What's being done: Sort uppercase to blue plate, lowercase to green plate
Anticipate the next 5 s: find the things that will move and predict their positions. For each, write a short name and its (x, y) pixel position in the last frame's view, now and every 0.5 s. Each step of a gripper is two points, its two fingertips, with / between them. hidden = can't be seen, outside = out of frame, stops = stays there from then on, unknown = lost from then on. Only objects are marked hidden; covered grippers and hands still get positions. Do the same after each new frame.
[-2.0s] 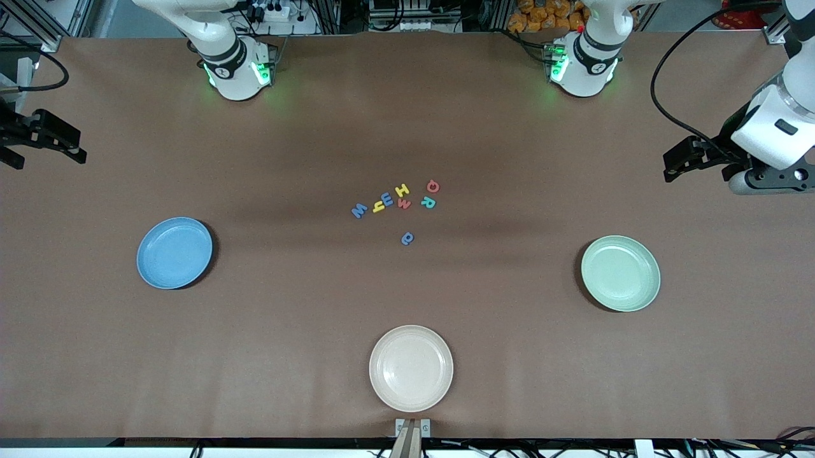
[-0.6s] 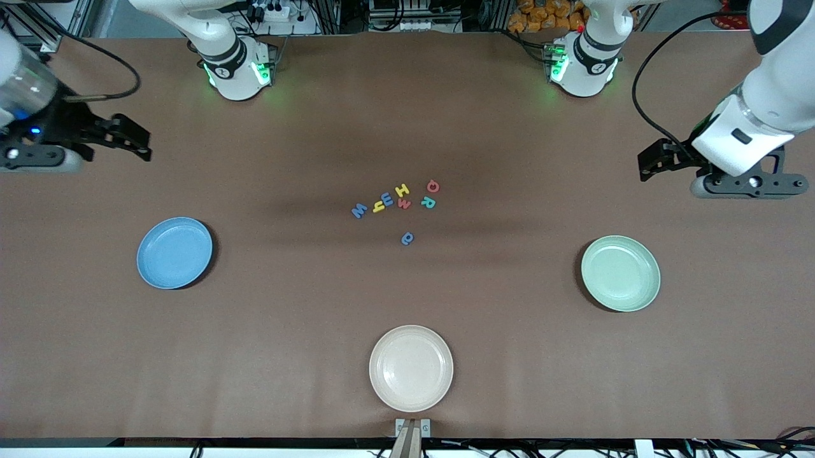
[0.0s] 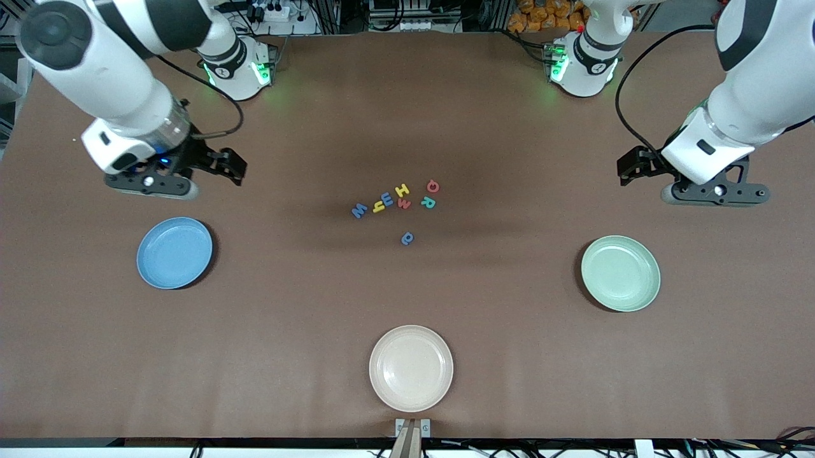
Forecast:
robot's left gripper: (623, 183)/(673, 185) (607, 191)/(654, 194) (602, 197)/(649, 200) (598, 205)/(643, 208) (597, 210)/(642, 213) (588, 210)/(633, 214) (580, 216)/(624, 220) (572, 220)/(614, 226) (570, 224)/(612, 229) (550, 229)/(591, 235) (536, 226)/(577, 232)
robot's right gripper: (193, 177)/(238, 181) (259, 187)/(298, 194) (303, 198)/(338, 204) (327, 203)/(359, 210) (330, 206)/(360, 213) (334, 204)/(361, 211) (343, 199)/(370, 207) (345, 200)/(369, 207) (348, 204)/(370, 210) stops

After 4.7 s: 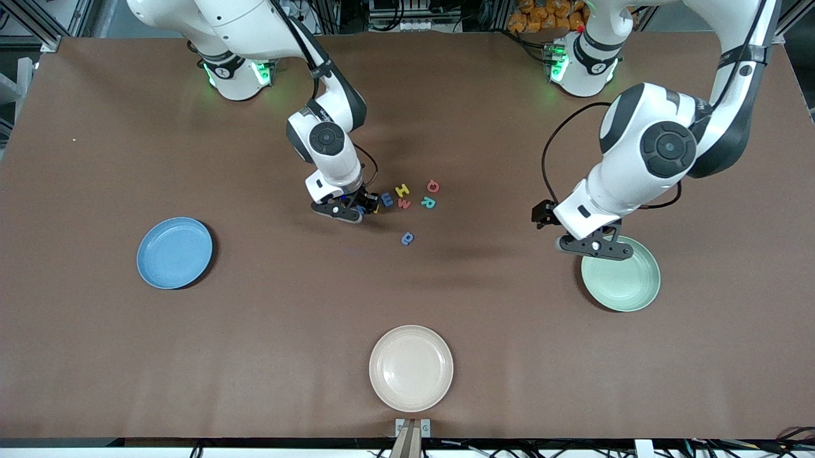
blue letter M: (359, 210) (358, 210) hidden (326, 232) (299, 245) (248, 260) (216, 268) hidden hidden hidden hidden
robot's left gripper: (540, 226)/(581, 232) (536, 227)/(577, 232) (516, 224)/(556, 228) (482, 221)/(521, 221) (431, 215)/(468, 214) (388, 210)/(417, 212) (372, 203)/(394, 207) (363, 206)/(385, 211) stops
robot's right gripper: (348, 206)/(368, 211) (353, 208)/(364, 211) (348, 212)/(360, 215) (327, 225)/(338, 227) (295, 240)/(307, 241) (248, 256)/(261, 255) (192, 266)/(205, 262) (161, 264)/(174, 259) (156, 263)/(167, 257) (159, 263)/(171, 257) (170, 251)/(181, 246)

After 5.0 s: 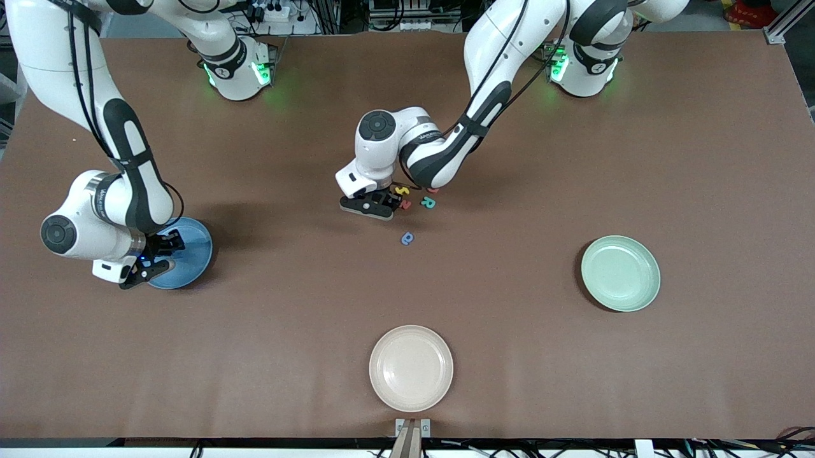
robot's left gripper: (363, 208)/(381, 212) (364, 207)/(380, 211) (366, 206)/(376, 209) (370, 207)/(373, 208) (369, 213)/(373, 213) (388, 222)/(392, 223) (453, 216)/(457, 216) (530, 209)/(535, 209) (590, 218)/(595, 217) (606, 235)/(610, 234) (615, 248)/(618, 248)
robot's right gripper: (170, 251)/(181, 246) (175, 247)/(186, 242) (187, 242)/(197, 238) (190, 241)/(210, 233) (188, 245)/(208, 237) (178, 248)/(199, 239) (173, 239)/(196, 232) (198, 220)/(226, 215) (247, 188)/(279, 187) (304, 161)/(337, 165) (367, 159)/(395, 167)

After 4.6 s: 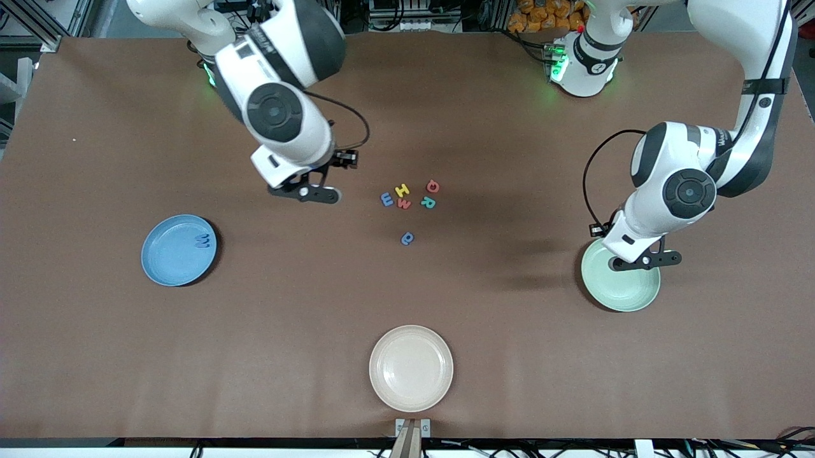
robot's left gripper: (606, 235)/(610, 235) (614, 249)/(618, 249) (610, 253)/(616, 252) (616, 265)/(646, 262) (647, 267)/(690, 261) (649, 264)/(695, 258) (658, 260)/(706, 253) (657, 259)/(705, 252) (655, 256)/(705, 250) (665, 247)/(715, 240) (659, 246)/(708, 239)
robot's right gripper: (313, 159)/(345, 164) (373, 160)/(401, 167) (407, 169)/(432, 177) (417, 170)/(441, 179) (418, 178)/(440, 186) (418, 180)/(440, 188) (425, 178)/(445, 186) (426, 179)/(442, 186) (432, 182)/(437, 184) stops

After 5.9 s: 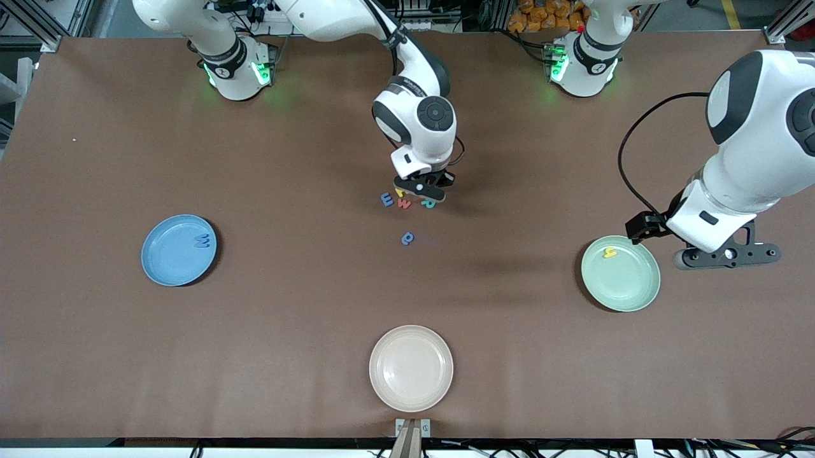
red letter Q: hidden hidden hidden (293, 248) (230, 259) hidden hidden hidden hidden hidden (167, 240)
robot's left gripper: (635, 241)/(684, 237) (614, 236)/(662, 234) (591, 236)/(637, 236) (539, 235)/(583, 235) (500, 238)/(541, 242) (459, 229)/(499, 236) (424, 232)/(460, 243) (409, 233)/(442, 246) (398, 229)/(427, 247) (398, 234)/(425, 255) (391, 228)/(416, 250)
robot's right gripper: (426, 185)/(429, 186) (395, 198)/(398, 199) (352, 217)/(355, 217) (292, 237)/(295, 236) (225, 247)/(228, 246) (182, 244)/(185, 243) (159, 239)/(162, 238) (163, 229)/(166, 228) (160, 231)/(164, 229) (152, 234)/(170, 227) (146, 238)/(170, 229)

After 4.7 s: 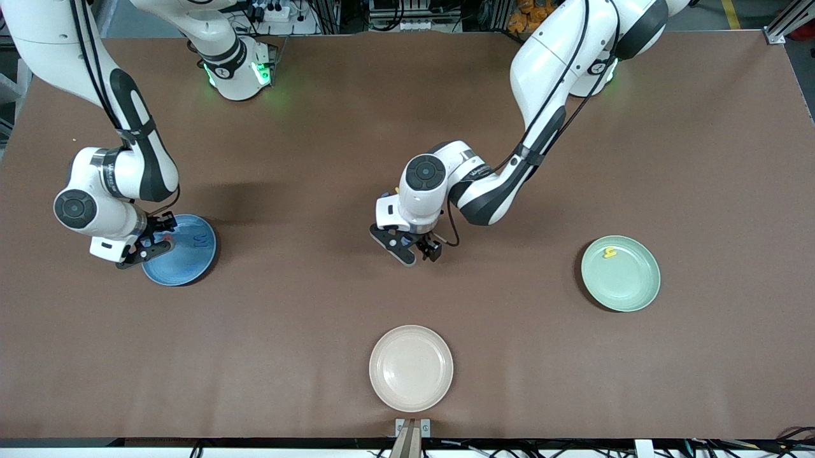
robot's left gripper: (398, 235)/(424, 256) (389, 225)/(413, 247) (395, 229)/(419, 249) (393, 226)/(416, 247) (394, 228)/(416, 247) (396, 229)/(416, 246) (398, 232)/(412, 244) (402, 237)/(409, 243) (429, 252)/(437, 257) (503, 263)/(514, 267) (575, 265)/(587, 266)
robot's right gripper: (151, 236)/(170, 228) (141, 240)/(172, 229) (138, 245)/(173, 232) (137, 251)/(172, 238) (144, 252)/(180, 241) (155, 255)/(191, 245) (161, 251)/(198, 242) (164, 244)/(202, 235) (196, 227)/(234, 221) (253, 201)/(291, 201) (300, 182)/(337, 189)

